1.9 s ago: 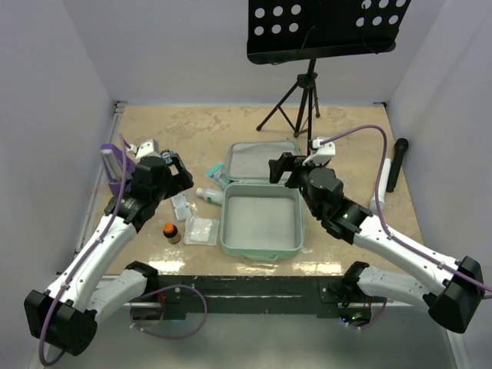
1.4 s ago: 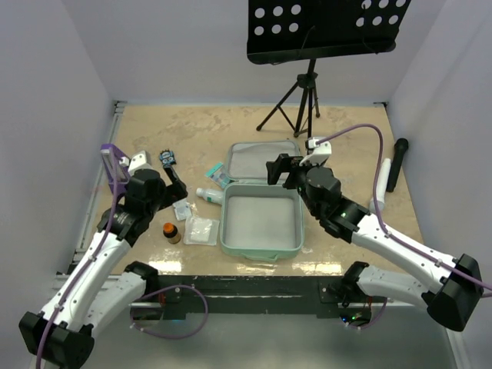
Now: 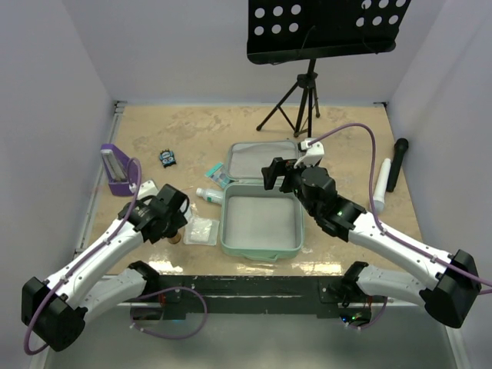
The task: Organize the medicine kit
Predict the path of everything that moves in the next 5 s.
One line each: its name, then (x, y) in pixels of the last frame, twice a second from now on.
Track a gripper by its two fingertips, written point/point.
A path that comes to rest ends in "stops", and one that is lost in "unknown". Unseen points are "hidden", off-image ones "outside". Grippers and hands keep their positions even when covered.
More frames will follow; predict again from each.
amber bottle with orange cap: (171, 233) (171, 233) (174, 231) (184, 219) (226, 188) (256, 202) (258, 210) (255, 208) (259, 209) stops
robot's left gripper: (161, 233)/(178, 223) (163, 231)/(176, 224) (167, 230)/(174, 226) (164, 212)/(172, 208) (215, 185)/(223, 185) (250, 197)/(257, 198) (252, 203)/(259, 204) (247, 199)/(258, 201) (240, 187)/(256, 190) (215, 179)/(231, 179) (210, 193)/(225, 193)
robot's right gripper: (263, 168)/(289, 165) (263, 169)/(289, 166) (263, 169)/(289, 166) (263, 169)/(289, 166) (263, 170)/(289, 167) (265, 172)/(291, 169) (267, 174)/(293, 172) (267, 175)/(293, 173) (265, 178)/(291, 176) (259, 197)/(282, 192) (256, 202)/(277, 197)

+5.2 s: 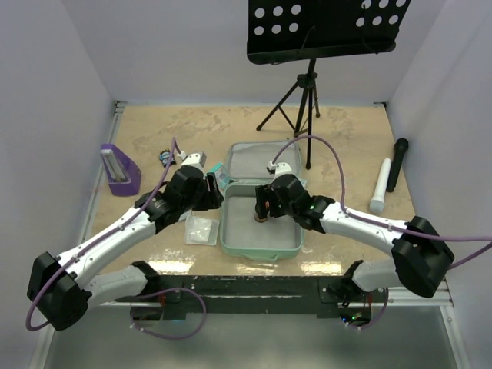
amber bottle with orange cap: (261, 210) (260, 207) (248, 210) (244, 212) (246, 213) (246, 214) (242, 210) (241, 213) (240, 214) (238, 214) (236, 216)
robot's left gripper: (208, 199)/(222, 198) (207, 204)/(221, 203) (208, 206)/(222, 206) (208, 208)/(222, 207) (208, 208)/(222, 207) (208, 210)/(222, 209) (209, 210)/(222, 208) (209, 211)/(222, 210) stops
robot's right gripper: (257, 207)/(276, 202) (258, 199)/(263, 197) (240, 202)/(245, 200) (237, 205)/(252, 199) (242, 205)/(258, 198) (244, 211)/(260, 204) (243, 209)/(249, 206) (237, 209)/(244, 205) (242, 214)/(255, 207) (243, 223)/(253, 218) (237, 224)/(246, 222)

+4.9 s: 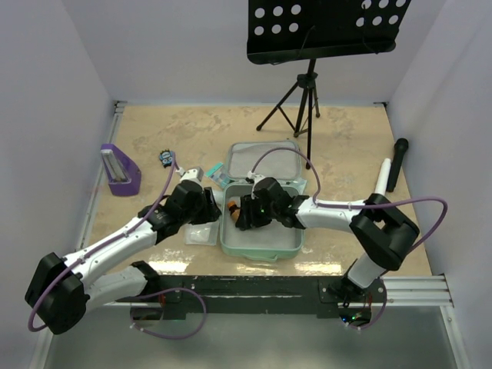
small white plastic bottle: (211, 195) (211, 195) (211, 195) (211, 195) (211, 195) (211, 195) (211, 195) (211, 195) (210, 195) (209, 197) (199, 179)
robot's left gripper: (207, 214)/(220, 212) (207, 214)/(220, 213) (206, 214)/(219, 212) (205, 216)/(218, 214) (205, 217)/(217, 215) (205, 217)/(217, 215) (201, 213)/(214, 211) (187, 200)/(209, 189) (203, 204)/(220, 189) (205, 204)/(214, 197) (195, 183)/(204, 177)
robot's right gripper: (238, 224)/(247, 222) (231, 221)/(246, 219) (252, 216)/(252, 216) (247, 236)/(247, 236) (240, 232)/(240, 232) (234, 224)/(234, 224) (232, 218)/(243, 213) (241, 214)/(252, 210) (244, 214)/(255, 209) (245, 212)/(256, 207) (248, 209)/(259, 204)

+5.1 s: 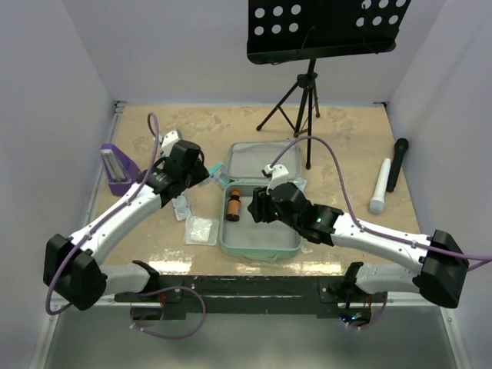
small white plastic bottle: (198, 176) (219, 188) (240, 200) (248, 205) stops
robot's left gripper: (196, 176)/(206, 171) (243, 187)/(254, 189) (243, 201)/(254, 203) (242, 207)/(252, 208) (240, 205)/(251, 206) (238, 203)/(254, 205) (228, 185)/(244, 184) (204, 200)/(206, 200) (206, 206)/(208, 206) (198, 204)/(204, 202) (169, 205)/(191, 193)
robot's right gripper: (249, 207)/(260, 203) (262, 198)/(275, 195) (265, 197)/(278, 196) (265, 199)/(278, 197) (265, 200)/(278, 198) (265, 200)/(278, 199) (261, 207)/(272, 205) (256, 210)/(258, 210) (253, 211)/(256, 211) (252, 207)/(260, 205) (251, 195)/(270, 192)

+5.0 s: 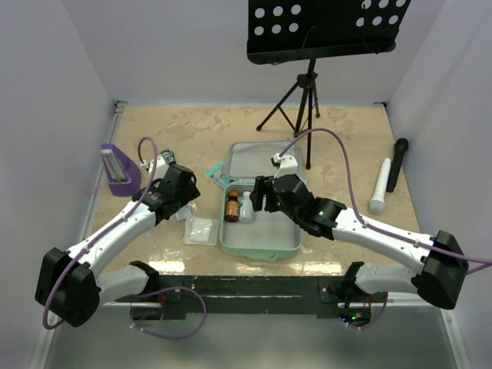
white gauze packet: (201, 231) (201, 231) (201, 231) (201, 231) (201, 231) (201, 231) (201, 232) (202, 224) (204, 194) (231, 200) (259, 207)
robot's left gripper: (168, 204)/(190, 191) (165, 206)/(183, 193) (168, 213)/(184, 203) (175, 208)/(183, 204) (172, 205)/(189, 197) (184, 225)/(202, 219) (187, 234)/(203, 231) (191, 229)/(193, 229) (198, 192)/(199, 191) (248, 188)/(249, 188) (261, 202)/(264, 202)
robot's right gripper: (251, 195)/(270, 192) (251, 193)/(269, 189) (251, 194)/(269, 189) (252, 195)/(269, 191) (253, 198)/(271, 194) (254, 198)/(271, 194) (254, 199)/(272, 195) (255, 200)/(272, 196) (256, 199)/(273, 195) (264, 191)/(283, 189) (273, 187)/(291, 187)

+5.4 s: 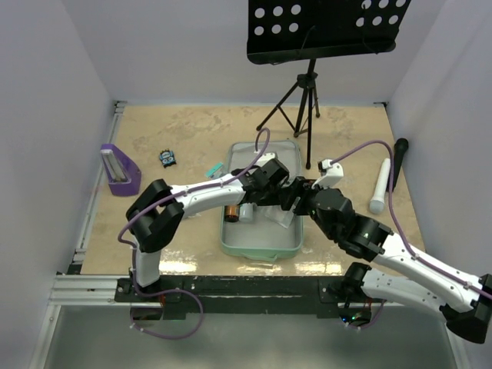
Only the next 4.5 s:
robot's left gripper: (272, 202)/(280, 202) (258, 195)/(269, 194) (231, 210)/(238, 210) (234, 217)/(240, 217) (232, 221)/(238, 221) (231, 222)/(237, 221) (228, 218)/(235, 217) (219, 213)/(226, 212) (218, 215)/(225, 215) (211, 209)/(224, 206)
robot's right gripper: (278, 190)/(296, 190) (276, 192)/(290, 192) (270, 209)/(270, 209) (276, 208)/(276, 208) (277, 206)/(277, 206) (281, 202)/(283, 201) (260, 195)/(262, 194) (263, 211)/(264, 211) (267, 214)/(269, 213) (253, 189)/(265, 186)

